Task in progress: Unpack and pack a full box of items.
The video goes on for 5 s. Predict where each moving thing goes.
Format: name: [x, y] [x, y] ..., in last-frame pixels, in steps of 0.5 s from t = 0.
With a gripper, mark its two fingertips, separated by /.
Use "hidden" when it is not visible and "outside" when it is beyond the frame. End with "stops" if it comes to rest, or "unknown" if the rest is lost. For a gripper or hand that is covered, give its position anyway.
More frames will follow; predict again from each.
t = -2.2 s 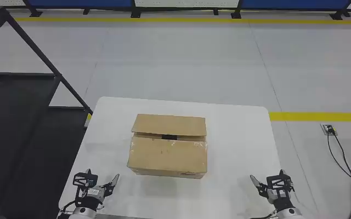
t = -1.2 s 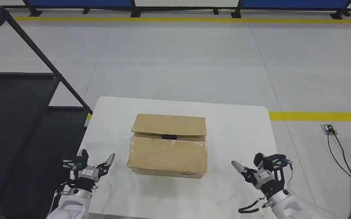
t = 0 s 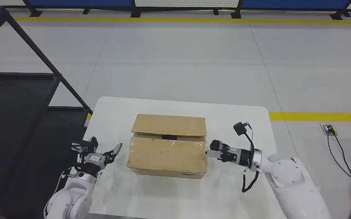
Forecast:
cardboard box: [168, 146] [167, 146] [165, 151] [165, 156] [165, 156] [165, 156] [166, 148] stops
robot's left gripper: [92, 138]/[123, 144] [92, 138]/[123, 144] [98, 138]/[128, 151] [110, 153]/[129, 181] [112, 153]/[131, 181] [112, 153]/[131, 181] [112, 153]/[131, 181] [112, 153]/[131, 181] [104, 150]/[127, 176] [93, 144]/[121, 157] [106, 146]/[132, 162]
robot's right gripper: [207, 153]/[212, 145] [209, 159]/[206, 147] [206, 196]/[201, 171] [217, 173]/[207, 163] [212, 148]/[203, 155] [197, 119]/[192, 134] [186, 85]/[195, 101] [177, 95]/[197, 107] [170, 96]/[178, 108] [164, 127]/[171, 137] [161, 122]/[169, 135]

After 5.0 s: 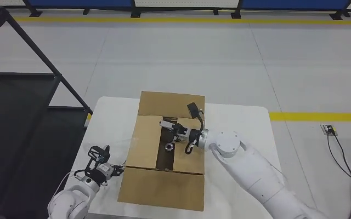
robot's left gripper: [106, 146]/[132, 162] [110, 147]/[136, 165] [102, 148]/[129, 164] [112, 152]/[140, 176] [106, 145]/[137, 163] [82, 154]/[116, 164] [84, 155]/[117, 163] [78, 155]/[115, 164] [92, 156]/[133, 178] [142, 120]/[169, 144] [155, 133]/[179, 152]
robot's right gripper: [161, 122]/[169, 135] [162, 122]/[171, 136] [151, 127]/[161, 140] [143, 123]/[148, 134] [136, 129]/[141, 137] [175, 114]/[171, 119] [201, 111]/[191, 119] [206, 110]/[194, 118] [226, 115]/[211, 122] [250, 132]/[235, 135] [255, 135]/[240, 135]

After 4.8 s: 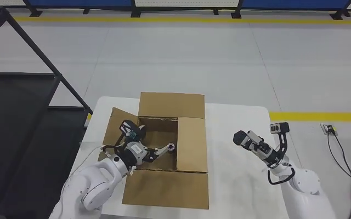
cardboard box: [163, 150] [163, 150] [167, 150] [186, 150] [197, 150] [200, 151] [200, 151] [199, 151] [193, 151] [179, 150] [169, 149]
small hollow metal cylinder: [171, 148] hidden hidden hidden [202, 151] [202, 151] [202, 151] [202, 151] [198, 151] [186, 150] [178, 149]
robot's left gripper: [143, 127]/[170, 149] [173, 143]/[192, 156] [189, 137]/[207, 155] [211, 135]/[233, 159] [212, 131]/[234, 153] [199, 119]/[221, 144] [115, 112]/[139, 131] [83, 127]/[102, 136] [85, 127]/[103, 137] [89, 130]/[104, 143] [104, 135]/[119, 156]
robot's right gripper: [250, 132]/[235, 135] [275, 143]/[256, 139] [299, 152]/[274, 145] [333, 163]/[301, 154] [330, 163]/[299, 154] [304, 155]/[279, 148] [268, 147]/[255, 146] [245, 142]/[243, 144] [237, 146]/[237, 148] [221, 148]/[222, 149] [210, 151]/[212, 150]

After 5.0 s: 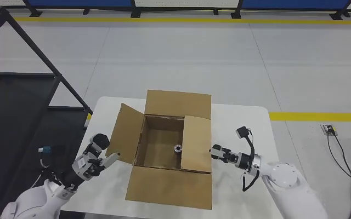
cardboard box: [169, 149] [169, 149] [169, 149] [176, 149] [176, 149] [176, 149] [177, 149] [178, 149] stops
robot's left gripper: [104, 135]/[119, 156] [155, 138]/[166, 152] [174, 139]/[190, 145] [190, 139]/[208, 147] [197, 136]/[216, 147] [222, 136]/[243, 157] [232, 146]/[255, 167] [229, 142]/[255, 156] [229, 133]/[255, 147] [202, 105]/[223, 126] [92, 112]/[104, 127]
robot's right gripper: [210, 151]/[212, 150] [249, 151]/[240, 146] [263, 155]/[251, 149] [271, 158]/[257, 151] [277, 160]/[261, 151] [309, 170]/[285, 157] [329, 180]/[302, 166] [325, 178]/[300, 165] [323, 173]/[296, 161] [306, 159]/[281, 148] [222, 156]/[224, 139]

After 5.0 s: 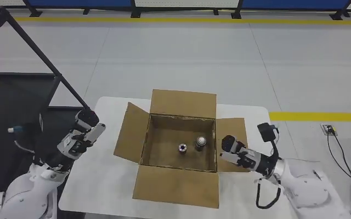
small hollow metal cylinder: [183, 148] [183, 148] [183, 148] [183, 148] [183, 148] hidden hidden hidden hidden [185, 140] [265, 134]
robot's left gripper: [92, 112]/[104, 127] [66, 132]/[75, 142] [70, 133]/[77, 148] [70, 139]/[73, 151] [74, 138]/[79, 149] [71, 139]/[75, 150] [72, 140]/[76, 151] [70, 140]/[74, 151] [80, 137]/[85, 148] [92, 131]/[98, 142] [94, 130]/[102, 140]
robot's right gripper: [222, 156]/[224, 139] [208, 153]/[214, 138] [183, 167]/[199, 137] [176, 150]/[195, 126] [174, 154]/[190, 128] [173, 156]/[186, 131] [176, 155]/[184, 140] [179, 154]/[184, 144] [170, 144]/[172, 139] [184, 137]/[189, 132] [264, 134]/[270, 133]

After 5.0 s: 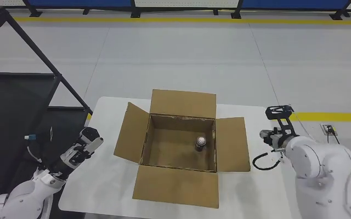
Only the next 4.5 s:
small hollow metal cylinder: [265, 134] [263, 140] [262, 146] [261, 152] hidden hidden hidden hidden [263, 149] hidden
stepped metal cylinder: [200, 143] [200, 143] [200, 143] [200, 143] [200, 143] [200, 143] [200, 143] [200, 143] [199, 142] [195, 134]
robot's right gripper: [264, 134]/[270, 133] [261, 147]/[266, 147] [260, 150]/[265, 149] [257, 148]/[272, 147] [246, 131]/[281, 121] [191, 153]/[205, 121] [190, 153]/[203, 125] [194, 157]/[206, 131] [197, 145]/[200, 138] [192, 137]/[195, 130]

